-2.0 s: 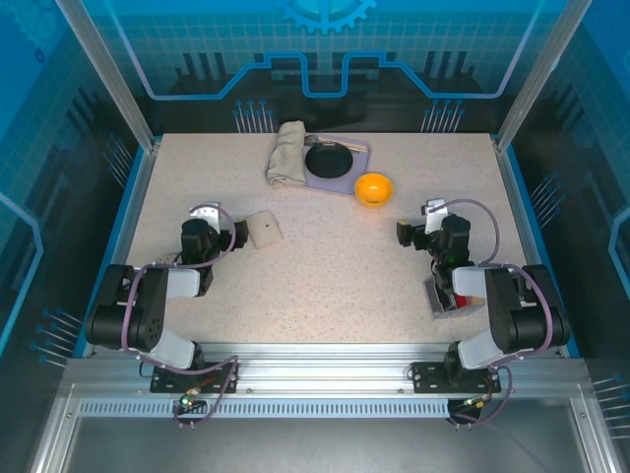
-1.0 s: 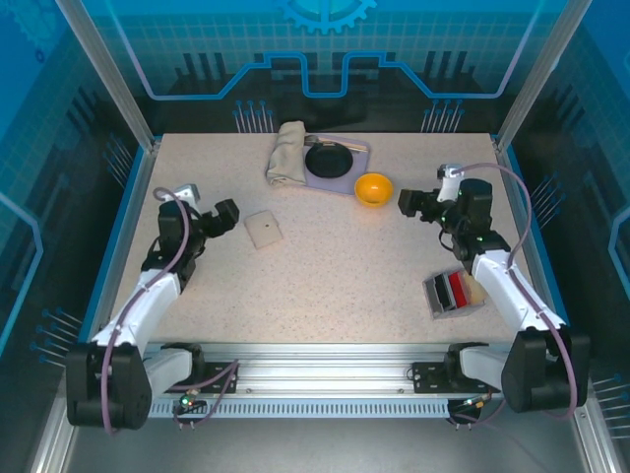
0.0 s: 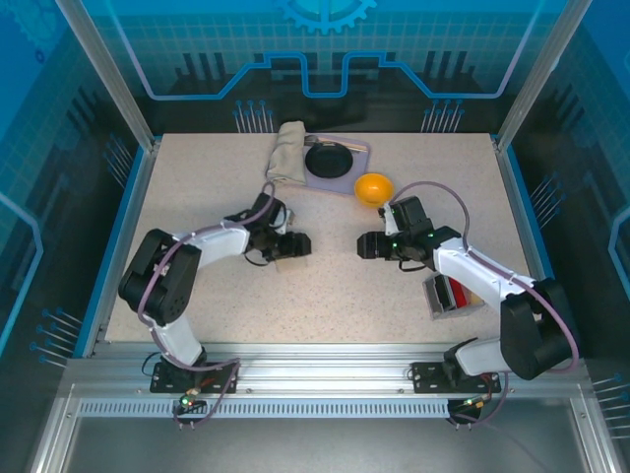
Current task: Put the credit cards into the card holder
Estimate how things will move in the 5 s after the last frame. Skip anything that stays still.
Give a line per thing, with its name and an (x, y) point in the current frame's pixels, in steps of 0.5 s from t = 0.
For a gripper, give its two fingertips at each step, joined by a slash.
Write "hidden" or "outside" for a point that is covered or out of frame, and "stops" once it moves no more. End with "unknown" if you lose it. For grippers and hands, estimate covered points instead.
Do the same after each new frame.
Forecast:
beige card holder wallet: (289, 253) (313, 279) (322, 289) (324, 287) (328, 283) (328, 284) (328, 284) (326, 285) (325, 291) stops
robot's left gripper: (289, 256)/(308, 253) (306, 278)/(328, 273) (298, 292)/(313, 285) (309, 289)/(317, 285) (316, 283)/(318, 282) (316, 285)/(318, 285) (314, 287)/(315, 286) (313, 286)/(314, 286) (311, 293)/(315, 292) (305, 287)/(325, 282) (295, 279)/(318, 274)
robot's right gripper: (361, 247)/(383, 248) (365, 268)/(375, 268) (336, 290)/(340, 290) (338, 292)/(341, 292) (340, 288)/(347, 288) (326, 282)/(338, 280) (330, 283)/(338, 281) (356, 286)/(364, 284) (358, 286)/(367, 284) (406, 243)/(430, 251) (480, 266)/(499, 299)

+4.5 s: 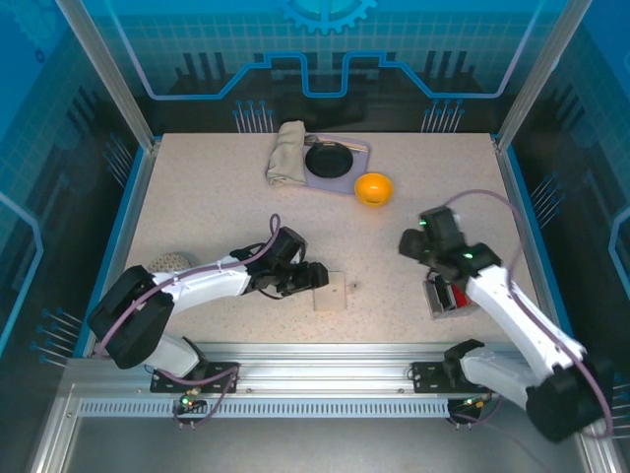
clear plastic box of cards: (454, 294) (453, 293) (453, 292) (429, 281) (395, 267) (384, 262) (374, 258) (358, 250) (340, 236) stops
gold credit card: hidden hidden (471, 288) (446, 282) (411, 262) (399, 254) (389, 249) (373, 242) (355, 228) (354, 224) (356, 223)
robot's left gripper: (305, 287)/(325, 282) (295, 279)/(318, 274) (295, 278)/(319, 273) (299, 276)/(323, 271) (312, 271)/(334, 264) (323, 264)/(342, 253) (331, 264)/(349, 252) (306, 255)/(323, 240) (309, 251)/(324, 236) (323, 243)/(335, 228) (297, 238)/(310, 224)
robot's right gripper: (408, 242)/(433, 251) (480, 267)/(498, 300) (467, 263)/(480, 294) (434, 254)/(450, 282) (392, 238)/(412, 261) (388, 225)/(411, 246) (378, 250)/(400, 272) (353, 247)/(373, 269) (336, 226)/(355, 247) (360, 214)/(383, 228) (340, 215)/(358, 213)

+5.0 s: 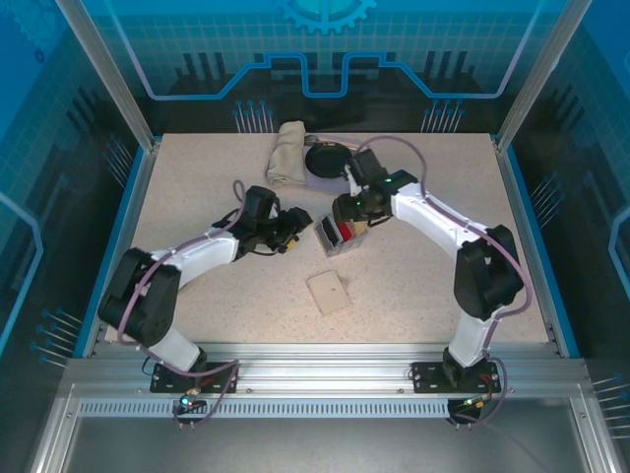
robot's left gripper: (298, 238)/(310, 224) (305, 233)/(314, 223) (316, 239)/(325, 232) stops
robot's right gripper: (340, 215)/(358, 212) (356, 212)/(375, 207) (354, 214)/(373, 210) (354, 220)/(374, 215) (354, 215)/(373, 208) (352, 221)/(370, 212) (353, 219)/(369, 210) (353, 218)/(369, 209) (354, 218)/(367, 210) stops

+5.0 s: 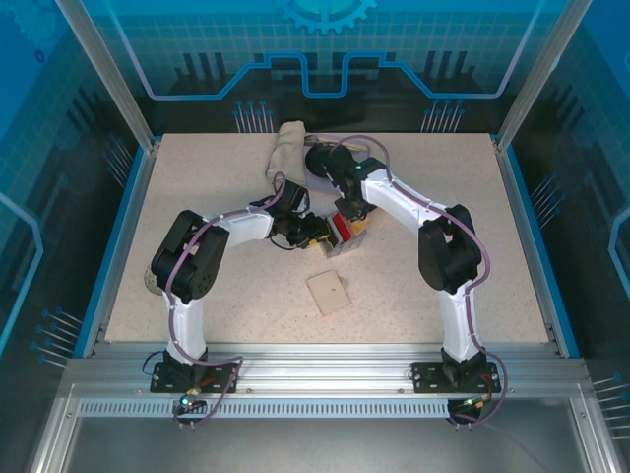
gold credit card: (357, 221) (356, 220) (355, 221) (358, 225) (354, 225) (343, 217) (337, 208) (335, 204) (336, 202) (338, 200) (343, 213)
robot's left gripper: (318, 241)/(326, 236) (318, 241)/(326, 236) (314, 245)/(325, 238) (301, 236)/(318, 225) (297, 235)/(312, 221) (315, 224)/(325, 208) (323, 214)/(328, 203) (324, 216)/(329, 205) (324, 215)/(329, 206) (330, 205)/(330, 204) (329, 214)/(331, 209)
robot's right gripper: (356, 214)/(364, 209) (357, 210)/(357, 210) (356, 205)/(356, 205) (368, 214)/(368, 214) (360, 222)/(360, 222) (347, 215)/(347, 215) (344, 206)/(344, 206) stops

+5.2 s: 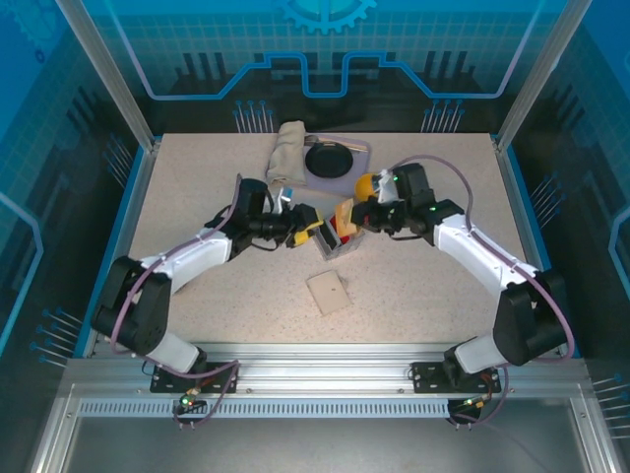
beige card holder wallet: (328, 293) (328, 293) (333, 292) (342, 289) (346, 289) (345, 289) (346, 289) (348, 289) (344, 291) stops
gold credit card: (345, 218) (341, 279) (352, 281) (362, 283) (363, 281) (358, 277) (354, 275) (356, 277) (369, 277) (366, 283) (349, 282)
robot's left gripper: (313, 233)/(322, 222) (300, 283)/(314, 273) (310, 291)/(326, 283) (328, 285)/(345, 277) (328, 284)/(346, 276) (331, 277)/(348, 269) (336, 278)/(352, 269) (339, 277)/(343, 275) (325, 278)/(327, 277) (322, 282)/(324, 281) (317, 286)/(324, 282)
robot's right gripper: (349, 219)/(349, 219) (344, 277)/(344, 277) (354, 280)/(354, 280) (368, 282)/(368, 282) (365, 282)/(365, 283) (361, 276)/(361, 276) (355, 274)/(355, 274) (359, 277)/(359, 277) (374, 278)/(374, 278) (372, 284)/(372, 284) (351, 278)/(351, 278)

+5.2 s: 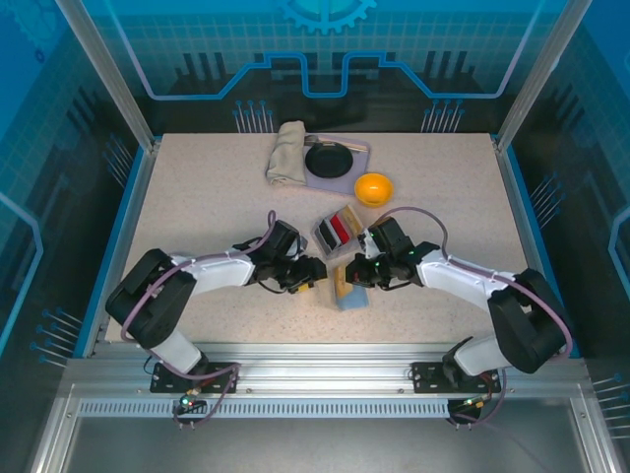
gold credit card: (343, 281) (347, 280) (352, 280) (367, 280) (366, 282) (362, 279) (357, 281) (350, 283) (339, 285) (339, 286) (348, 285)
robot's left gripper: (312, 285)/(325, 278) (314, 282)/(327, 274) (318, 285)/(319, 284) (318, 284)/(319, 284) (319, 284)/(319, 284) (319, 284)/(319, 284) (319, 284)/(320, 284) (318, 284)/(319, 284) (310, 286)/(320, 282) (309, 290)/(314, 288) (311, 289)/(315, 288)
robot's right gripper: (346, 279)/(346, 279) (342, 281)/(342, 281) (356, 278)/(356, 278) (372, 279)/(372, 279) (369, 281)/(369, 281) (361, 279)/(361, 279) (347, 281)/(347, 281) (354, 275)/(354, 275) (339, 289)/(339, 289) (342, 283)/(342, 283) (349, 286)/(349, 286)

